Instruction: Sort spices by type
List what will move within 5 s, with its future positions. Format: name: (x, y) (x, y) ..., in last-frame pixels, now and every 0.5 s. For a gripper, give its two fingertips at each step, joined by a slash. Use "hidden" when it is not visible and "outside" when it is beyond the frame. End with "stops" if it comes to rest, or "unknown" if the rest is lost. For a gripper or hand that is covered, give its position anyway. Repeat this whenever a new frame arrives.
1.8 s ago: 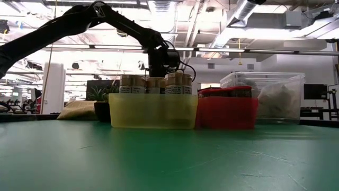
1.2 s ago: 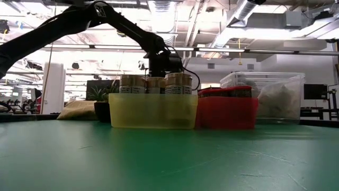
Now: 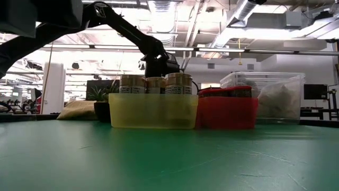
small clear jar of reddish-brown spice: hidden hidden (178, 71) (177, 52) (176, 45) (176, 44) (177, 43) stops
robot's left gripper: (146, 118)/(147, 120) (150, 111)/(152, 113) (176, 80)/(179, 78) (179, 51)/(181, 50) (177, 42)/(179, 45) (178, 41)/(181, 43) (179, 41)/(181, 43) (180, 40)/(181, 43) (180, 40)/(181, 43) (182, 37)/(183, 40) (182, 36)/(183, 40)
robot's right gripper: outside outside outside/(228, 18) (200, 17)/(211, 33) (176, 27)/(188, 40) (174, 29)/(186, 43) (173, 35)/(182, 45) (175, 36)/(179, 41) (175, 32)/(183, 43) (173, 30)/(182, 44) (176, 34)/(182, 42)

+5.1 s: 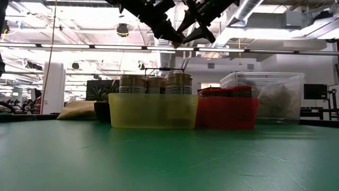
small clear jar of reddish-brown spice: (178, 41) (178, 42) (177, 49) (168, 64) hidden hidden hidden hidden hidden hidden hidden
robot's left gripper: (182, 36)/(183, 39) (179, 42)/(181, 44) (162, 44)/(165, 44) (143, 43)/(146, 40) (125, 44)/(129, 40) (120, 47)/(123, 43) (120, 47)/(122, 43) (119, 46)/(123, 42) (113, 48)/(117, 42) (118, 40)/(121, 33) (118, 37)/(121, 30)
robot's right gripper: (176, 34)/(182, 42) (176, 34)/(181, 42) (180, 38)/(185, 46) (170, 55)/(175, 62) (157, 72)/(163, 77) (161, 89)/(167, 93) (163, 89)/(169, 93) (165, 90)/(171, 94) (168, 92)/(174, 96) (168, 92)/(174, 95) (171, 83)/(178, 88)

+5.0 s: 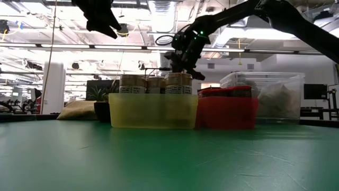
robot's left gripper: (118, 37)/(121, 30) (119, 37)/(122, 31) (116, 39)/(119, 33) (117, 39)/(119, 33) (117, 39)/(119, 33) (120, 40)/(122, 32) (146, 45)/(147, 36) (169, 47)/(175, 38) (179, 55)/(186, 45) (189, 36)/(196, 25) (192, 32)/(196, 23)
robot's right gripper: (171, 83)/(178, 88) (170, 86)/(175, 89) (174, 105)/(177, 104) (180, 108)/(182, 107) (180, 108)/(184, 107) (182, 79)/(187, 82) (186, 22)/(190, 30) outside/(253, 19) outside outside outside

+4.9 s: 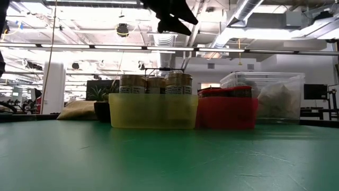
brown spice pouch: hidden hidden hidden hidden (250, 54) (200, 55) (188, 49) (183, 53) (177, 60) (173, 66) hidden
robot's left gripper: (191, 33)/(196, 23) (190, 34)/(194, 24) (190, 35)/(192, 25) (191, 32)/(193, 22) (196, 16)/outside (199, 16)/(199, 4) (189, 31)/(188, 22) (188, 32)/(188, 26) (184, 36)/(184, 36) (171, 65)/(171, 65) (165, 89)/(165, 89)
robot's right gripper: outside outside outside outside (262, 34)/(262, 34) (206, 38)/(206, 38) (197, 36)/(197, 36) (194, 34)/(194, 34) (190, 32)/(190, 32) (184, 36)/(188, 40) (207, 31)/(215, 44)

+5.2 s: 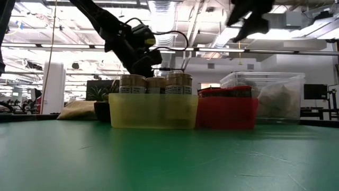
small labeled jar of brown spice: hidden hidden hidden hidden hidden hidden (269, 76) (202, 50) (190, 57) (196, 58) (189, 46)
robot's left gripper: (159, 97)/(159, 97) (155, 95)/(156, 93) (165, 72)/(167, 67) (167, 70)/(171, 64) (168, 69)/(171, 63) (169, 66)/(172, 59) (176, 48)/(177, 36) (177, 53)/(180, 49) (177, 61)/(181, 57) (175, 52)/(177, 43) (179, 48)/(181, 43)
robot's right gripper: (223, 27)/(230, 43) (267, 19)/(270, 41) outside outside outside outside (258, 64)/(255, 72) (195, 48)/(201, 56) (182, 54)/(190, 62) (189, 56)/(193, 62) (182, 42)/(185, 52)

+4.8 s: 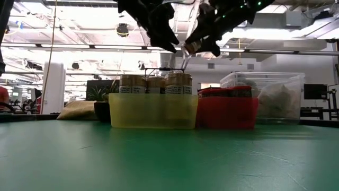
small labeled jar of brown spice: (192, 48) (186, 45) (185, 41) (185, 40) (182, 41) (184, 37) (186, 29) (188, 23) (186, 19) (181, 20) (179, 21)
robot's left gripper: (175, 51)/(177, 44) (182, 47)/(183, 42) (183, 48)/(182, 45) (183, 46)/(183, 45) (181, 48)/(182, 45) (180, 49)/(179, 42) (187, 39)/(186, 29) (188, 30)/(187, 20) (189, 27)/(188, 17) (189, 28)/(188, 18) (186, 31)/(186, 22)
robot's right gripper: (185, 42)/(189, 51) (180, 39)/(184, 49) (178, 34)/(181, 44) (178, 33)/(181, 44) (185, 29)/(190, 46) (201, 37)/(204, 51) (195, 26)/(199, 40) (202, 28)/(206, 42) (192, 19)/(196, 34) (182, 13)/(186, 27) (192, 20)/(197, 32)

